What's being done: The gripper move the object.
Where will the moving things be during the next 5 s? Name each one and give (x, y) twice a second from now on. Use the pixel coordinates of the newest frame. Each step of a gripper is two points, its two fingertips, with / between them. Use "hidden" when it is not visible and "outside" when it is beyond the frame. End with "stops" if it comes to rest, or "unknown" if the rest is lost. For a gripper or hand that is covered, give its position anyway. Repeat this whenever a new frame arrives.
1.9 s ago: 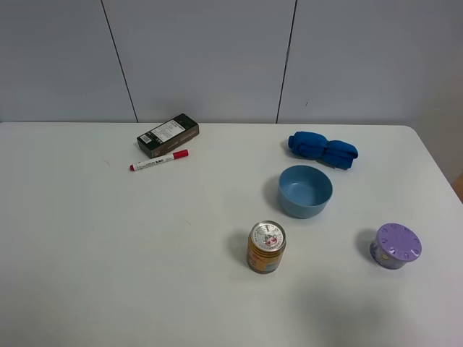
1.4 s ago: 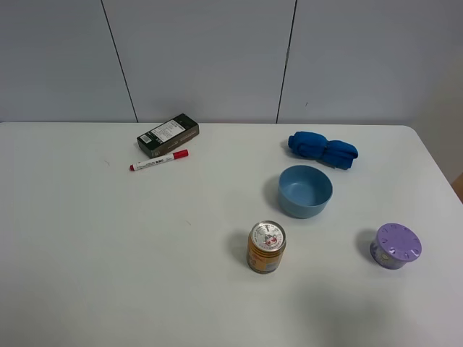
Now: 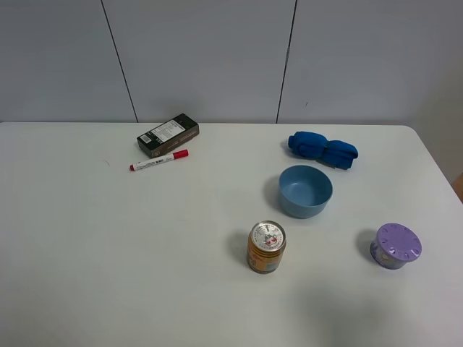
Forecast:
dark box with white label: (168, 135) (168, 135) (168, 135) (168, 135) (168, 135) (168, 135) (168, 135) (168, 135) (168, 135) (168, 136) (179, 97)
black robot gripper: outside (15, 150)/(9, 139) (81, 124)/(71, 106) (128, 115)/(121, 98) (167, 118)/(159, 102) (180, 130)/(169, 114) (184, 138)/(170, 123) (181, 139)/(167, 123) (179, 143)/(163, 127) (178, 146)/(161, 130) (189, 106)/(175, 91)

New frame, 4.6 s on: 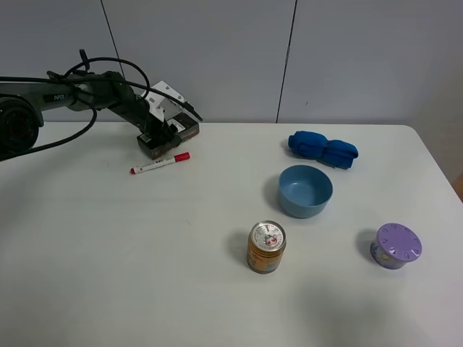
dark box with white label: (169, 137) (183, 81) (237, 103) (308, 164) (354, 226) (361, 245) (375, 267) (374, 266) (373, 267) (373, 275) (373, 283)
purple lidded container: (395, 246) (395, 246) (395, 246) (395, 246) (395, 246) (395, 246) (395, 246) (390, 239) (385, 234) (383, 232) (381, 230)
black robot gripper: (177, 145)/(162, 130) (193, 92)/(179, 75) (243, 117)/(235, 97) (307, 183)/(307, 162) (352, 249)/(358, 229) (367, 271)/(371, 250) (385, 292)/(386, 269) (392, 281)/(371, 262) (396, 277)/(362, 260) (394, 292)/(374, 271) (393, 308)/(386, 282)

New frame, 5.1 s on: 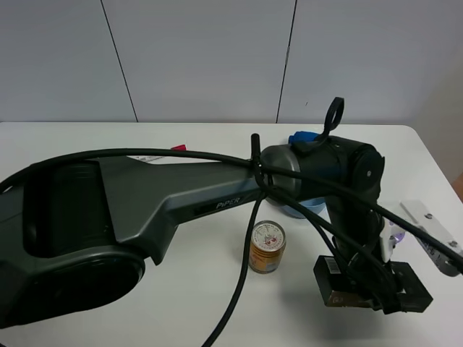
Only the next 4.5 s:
dark box with white label: (373, 285) (361, 294) (355, 298) stops
black robot gripper: (392, 312)/(389, 285) (392, 314)/(396, 292) (409, 284)/(423, 267) (252, 126)/(252, 110) (157, 31)/(150, 16) outside outside outside outside outside

